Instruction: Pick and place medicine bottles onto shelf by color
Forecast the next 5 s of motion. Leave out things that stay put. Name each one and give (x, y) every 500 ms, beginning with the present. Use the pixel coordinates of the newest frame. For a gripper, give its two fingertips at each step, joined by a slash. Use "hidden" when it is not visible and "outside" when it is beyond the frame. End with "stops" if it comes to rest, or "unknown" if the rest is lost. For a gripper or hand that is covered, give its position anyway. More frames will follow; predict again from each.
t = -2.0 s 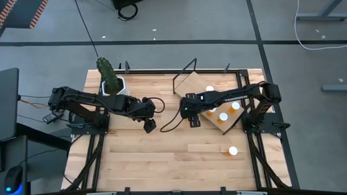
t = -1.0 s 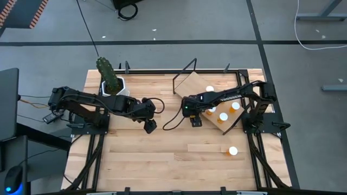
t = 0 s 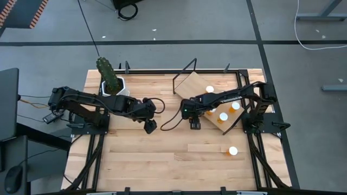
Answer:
orange pill bottle with white cap: hidden hidden (185, 105) (183, 100) (179, 98) (178, 96) (177, 95) (177, 95) (177, 84) (177, 72) (177, 72)
robot's left gripper: (149, 114)/(156, 124) (157, 112)/(162, 123) (172, 101)/(177, 109) (176, 98)/(180, 102) (175, 98)/(180, 95) (177, 96)/(181, 93) (178, 95)/(180, 93) (177, 95)/(180, 94) (180, 87)/(181, 84) (178, 72)/(174, 67) (178, 72)/(174, 67)
robot's right gripper: (191, 121)/(191, 115) (183, 113)/(183, 106) (185, 110)/(185, 103) (183, 107)/(184, 99) (179, 103)/(180, 95) (177, 101)/(178, 93) (177, 99)/(178, 91) (177, 100)/(178, 89) (191, 88)/(194, 77) (188, 74)/(190, 61) (179, 77)/(183, 60)

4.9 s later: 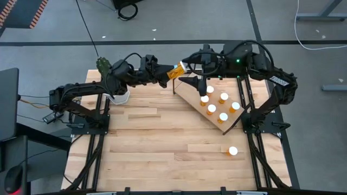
orange pill bottle with white cap: (177, 71) (176, 74) (174, 77) (174, 78) (174, 78) (174, 78) (176, 77) (185, 74) (201, 68) hidden hidden
robot's left gripper: (178, 72)/(174, 67) (178, 75)/(174, 70) (176, 79)/(172, 75) (176, 79)/(172, 75) (176, 79)/(172, 75) (176, 79)/(172, 75) (176, 75)/(171, 73) (171, 66)/(165, 66) (165, 69)/(159, 70) (153, 73)/(144, 76) (144, 73)/(133, 77)
robot's right gripper: (179, 79)/(182, 62) (183, 72)/(186, 56) (180, 81)/(182, 64) (177, 84)/(179, 68) (177, 84)/(178, 72) (178, 82)/(178, 73) (179, 82)/(179, 72) (186, 77)/(188, 68) (201, 69)/(207, 64) (191, 75)/(196, 70) (193, 80)/(199, 76)

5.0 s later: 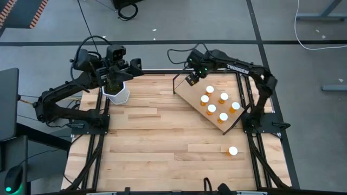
robot's left gripper: (144, 73)/(133, 77) (148, 72)/(139, 74) (149, 71)/(140, 73) (149, 71)/(140, 73) (150, 72)/(142, 75) (152, 73)/(145, 78) (152, 73)/(145, 78) (152, 78)/(145, 83) (153, 83)/(145, 87) stops
robot's right gripper: (193, 80)/(199, 76) (198, 83)/(204, 79) (197, 82)/(203, 79) (196, 83)/(204, 79) (198, 79)/(207, 74) (197, 104)/(207, 98) (207, 131)/(218, 127) (224, 153)/(236, 152) (227, 154)/(238, 153) (228, 151)/(239, 150) (227, 151)/(237, 150)

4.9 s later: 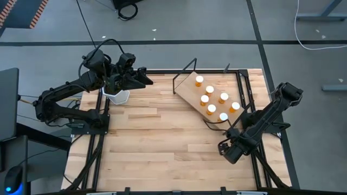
robot's right gripper: (228, 151)/(238, 149) (227, 153)/(237, 151) (229, 152)/(238, 151) (226, 155)/(234, 154) (209, 147)/(216, 145) (189, 114)/(195, 109) (190, 95)/(195, 90) (189, 95)/(193, 89) (190, 92)/(195, 87) (189, 94)/(194, 88) (195, 97)/(200, 90)

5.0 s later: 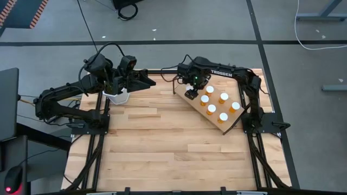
robot's left gripper: (156, 84)/(150, 86) (156, 85)/(150, 88) (156, 85)/(151, 88) (154, 90)/(148, 93) (153, 91)/(147, 94) (153, 93)/(147, 95) (153, 97)/(146, 100) stops
robot's right gripper: (195, 97)/(200, 90) (199, 98)/(204, 90) (198, 100)/(205, 93) (201, 100)/(209, 94) (202, 104)/(210, 100) (200, 101)/(209, 97) (200, 99)/(209, 96) (200, 105)/(209, 101) (198, 103)/(206, 100) (197, 105)/(206, 102) (199, 103)/(208, 99)

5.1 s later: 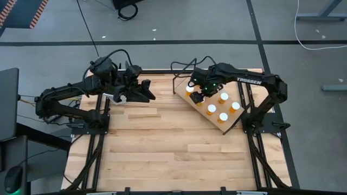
robot's left gripper: (155, 99)/(149, 101) (152, 86)/(151, 89) (131, 84)/(131, 84) (121, 90)/(121, 90) (123, 95)/(123, 95) (128, 97)/(128, 97) stops
robot's right gripper: (198, 102)/(206, 98) (199, 99)/(203, 93) (212, 94)/(212, 94) (222, 88)/(222, 88) (226, 91)/(226, 91) (226, 94)/(226, 94) stops

